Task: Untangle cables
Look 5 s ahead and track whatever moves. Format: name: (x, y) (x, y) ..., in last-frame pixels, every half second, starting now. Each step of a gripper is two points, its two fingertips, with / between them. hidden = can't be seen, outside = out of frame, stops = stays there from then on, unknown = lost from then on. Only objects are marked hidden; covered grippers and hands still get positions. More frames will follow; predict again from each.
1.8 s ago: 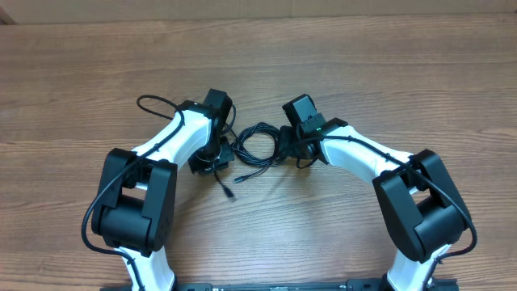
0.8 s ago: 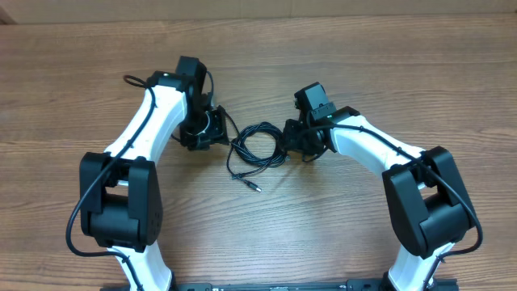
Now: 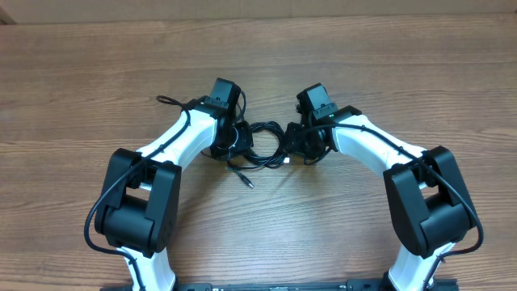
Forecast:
tangled black cable bundle: (261, 147) (258, 145) (256, 145) (253, 145) (251, 145) (251, 145) (251, 145) (251, 145) (251, 145) (250, 148) (246, 148)
robot's left gripper: (242, 151)/(246, 150) (234, 143)/(235, 143) (244, 140)/(246, 140) (225, 143)/(233, 142) (249, 139)/(262, 144) (262, 142)/(279, 148) (263, 151)/(276, 155) (265, 154)/(276, 156) (266, 154)/(276, 157) (269, 156)/(273, 157) (266, 152)/(266, 152)
robot's right gripper: (282, 148)/(292, 151) (281, 142)/(290, 145) (271, 136)/(279, 140) (265, 139)/(271, 142) (314, 144)/(320, 149) (321, 144)/(328, 149) (322, 144)/(329, 149) (322, 145)/(329, 149) (322, 146)/(329, 150) (322, 146)/(329, 151) (316, 145)/(322, 149)

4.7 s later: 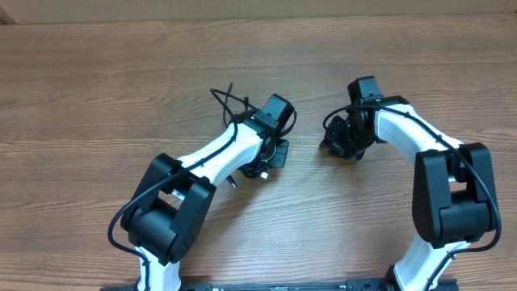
tangled black cable bundle: (250, 150) (243, 146) (240, 145) (239, 146) (242, 147) (245, 147) (246, 148) (246, 148) (246, 148) (242, 149) (238, 149)
robot's left gripper: (269, 158)/(270, 159) (260, 150)/(260, 150) (255, 146)/(256, 146) (255, 147)/(256, 147) (255, 148)/(256, 148) (253, 149)/(255, 149) (251, 152)/(259, 152) (224, 148)/(237, 149) (216, 148)/(228, 148) (197, 153)/(210, 153) (212, 153)/(222, 152)
robot's right gripper: (322, 146)/(329, 151) (310, 144)/(314, 146) (270, 140)/(276, 142) (263, 139)/(270, 140) (269, 142)/(273, 142) (308, 148)/(315, 149) (314, 144)/(323, 146) (315, 143)/(324, 145) (315, 143)/(324, 145) (315, 143)/(324, 145) (272, 149)/(287, 151)

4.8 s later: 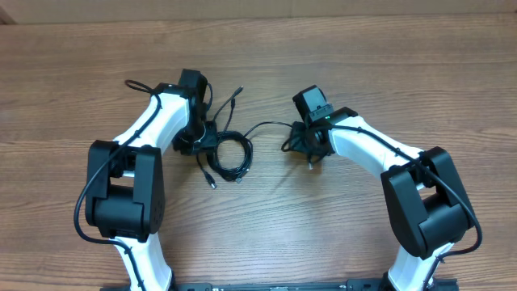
tangled black cable bundle: (238, 149) (238, 150) (238, 150) (238, 150) (240, 150) (245, 147) (247, 143) (242, 145) (242, 148) stops
robot's left gripper: (199, 153)/(211, 152) (221, 152)/(229, 151) (223, 148)/(228, 147) (223, 151)/(231, 151) (225, 150)/(226, 150) (239, 145)/(239, 145) (242, 134)/(242, 134) (241, 140)/(241, 140) (238, 153)/(238, 153) (223, 153)/(242, 150) (209, 146)/(224, 144)
robot's right gripper: (293, 143)/(308, 146) (264, 151)/(278, 154) (261, 153)/(273, 155) (256, 155)/(269, 156) (260, 153)/(273, 153) (276, 151)/(288, 152) (277, 151)/(288, 151) (267, 152)/(278, 153) (265, 153)/(276, 154) (277, 161)/(289, 162) (265, 164)/(276, 166)

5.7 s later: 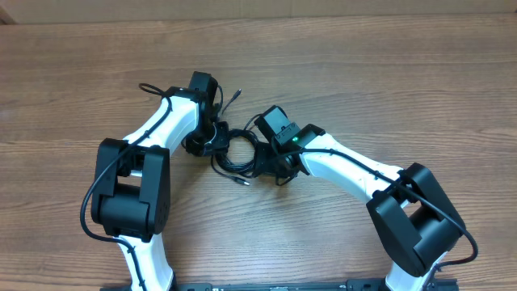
tangled black cable bundle: (239, 150) (243, 147) (244, 147) (244, 149) (245, 151) (246, 153) (247, 155) (247, 158) stops
robot's left gripper: (214, 154)/(227, 152) (221, 152)/(232, 150) (213, 153)/(232, 149) (212, 157)/(231, 154) (214, 161)/(227, 158) (215, 159)/(226, 155) (208, 157)/(221, 154) (203, 156)/(217, 152) stops
robot's right gripper: (258, 168)/(266, 170) (267, 166)/(275, 168) (271, 165)/(278, 166) (273, 164)/(279, 166) (273, 164)/(279, 166) (275, 166)/(281, 167) (300, 174)/(306, 176) (330, 165)/(339, 166) (343, 143)/(356, 146) (314, 137)/(338, 140) (276, 155)/(296, 158)

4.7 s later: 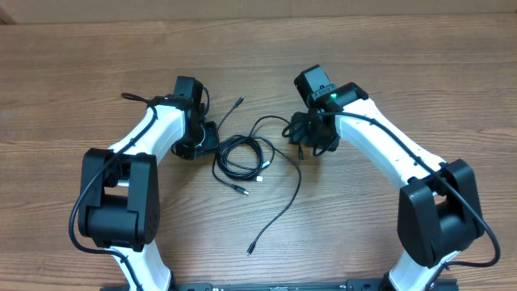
robot's left gripper: (202, 154)/(216, 150) (200, 153)/(217, 149) (200, 155)/(218, 151) (200, 165)/(219, 160) (202, 167)/(222, 161) (202, 165)/(223, 158) (202, 164)/(223, 158) (203, 161)/(224, 157) (202, 167)/(222, 163) (207, 169)/(228, 165) (194, 172)/(221, 167)
robot's right gripper: (293, 140)/(315, 144) (268, 160)/(282, 162) (278, 158)/(292, 160) (270, 157)/(283, 159) (270, 162)/(284, 163) (275, 167)/(292, 169) (271, 157)/(290, 158) (275, 160)/(295, 160) (270, 152)/(290, 151) (270, 153)/(290, 152) (277, 155)/(297, 153)

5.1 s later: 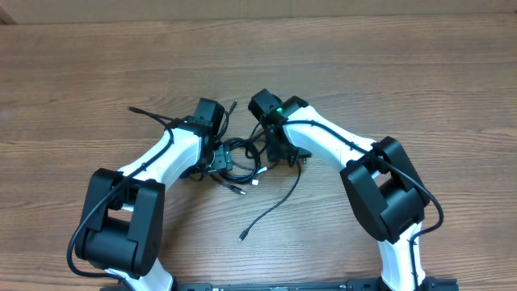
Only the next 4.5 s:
tangled black cable bundle: (245, 162) (236, 151) (235, 144) (239, 143) stops
robot's left gripper: (191, 172)/(221, 166) (168, 165)/(203, 156) (166, 166)/(200, 154) (170, 164)/(204, 154) (170, 164)/(204, 154) (171, 168)/(205, 158) (176, 137)/(201, 130) (192, 140)/(193, 140) (196, 143)/(201, 142) (190, 140)/(197, 138)
robot's right gripper: (281, 156)/(302, 153) (329, 152)/(352, 149) (366, 146)/(392, 151) (369, 144)/(399, 151) (406, 141)/(437, 163) (411, 142)/(438, 168) (411, 143)/(432, 163) (391, 146)/(391, 146) (305, 134)/(312, 136) (255, 145)/(265, 146)

